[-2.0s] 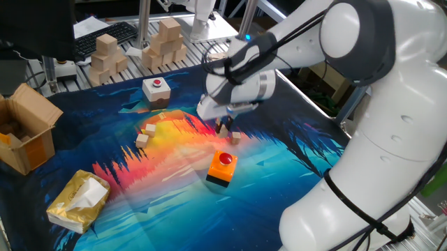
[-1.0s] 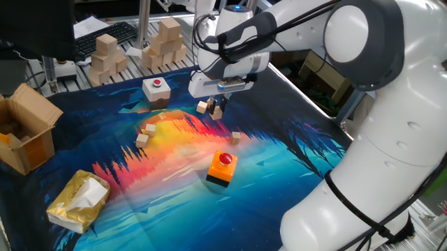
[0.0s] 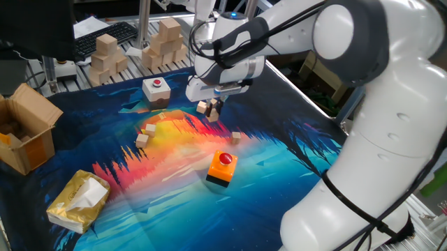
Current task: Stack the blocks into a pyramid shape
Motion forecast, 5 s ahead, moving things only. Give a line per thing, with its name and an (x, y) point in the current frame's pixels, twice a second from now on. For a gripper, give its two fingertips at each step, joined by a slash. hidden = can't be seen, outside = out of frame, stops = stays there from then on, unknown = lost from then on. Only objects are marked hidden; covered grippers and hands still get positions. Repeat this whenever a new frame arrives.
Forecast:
small wooden cube: (212, 116) (210, 118) (210, 122) (210, 123) (208, 124) (205, 124) (205, 124) (205, 124) (205, 124) (205, 125) (205, 129)
gripper: (215, 114)/(209, 116) (213, 116)/(207, 117) (213, 121)/(207, 122) (212, 122)/(207, 124) (212, 122)/(206, 124) (208, 123)/(201, 125) (207, 122)/(201, 123) (208, 122)/(201, 124) (208, 123)/(202, 125) (207, 124)/(201, 125) (207, 128)/(201, 129)

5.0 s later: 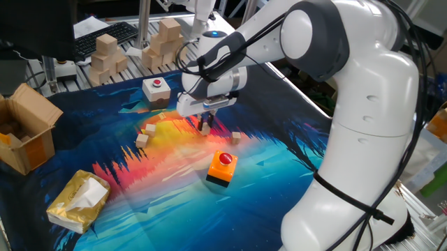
gripper: (208, 128)/(202, 130) (211, 128)/(205, 130) (211, 130)/(206, 132) (211, 130)/(205, 132) (211, 130)/(205, 132) (211, 130)/(205, 132) (211, 130)/(205, 132) (218, 128)/(198, 134) (222, 126)/(201, 132) (227, 129)/(206, 135) (235, 133)/(214, 140)

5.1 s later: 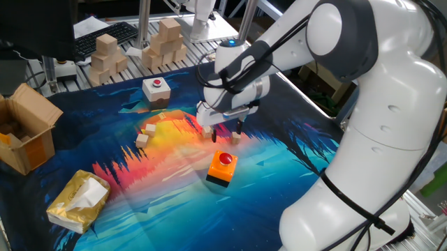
gripper: (237, 134)/(215, 141) (242, 135)/(221, 141) (241, 136)/(220, 141) (242, 135)/(220, 140) (242, 135)/(220, 140) (242, 135)/(220, 140) (244, 136)/(221, 140) (250, 139)/(228, 141) stops

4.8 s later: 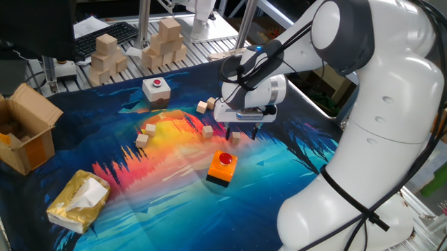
small wooden cube: (235, 138) (236, 138) (236, 138) (236, 138) (237, 138) (237, 138) (235, 137) (232, 135) (231, 133) (231, 133) (228, 130)
gripper: (251, 139)/(228, 139) (250, 139)/(227, 139) (249, 139)/(226, 139) (249, 139)/(226, 139) (249, 139)/(226, 139) (246, 139)/(229, 139) (236, 135)/(230, 135) (235, 135)/(229, 135) (235, 135)/(228, 134) (234, 134)/(228, 133) (231, 133)/(226, 130)

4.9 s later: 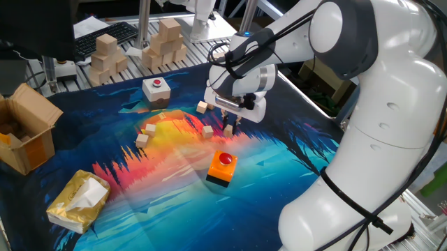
small wooden cube: (228, 131) (225, 128) (223, 126) (221, 124) (218, 124) (215, 125) (212, 125) (213, 127) stops
gripper: (232, 133)/(226, 131) (229, 131)/(223, 128) (225, 128)/(221, 124) (221, 126)/(218, 122) (217, 126)/(215, 121) (213, 126)/(212, 122) (213, 127)/(212, 122) stops

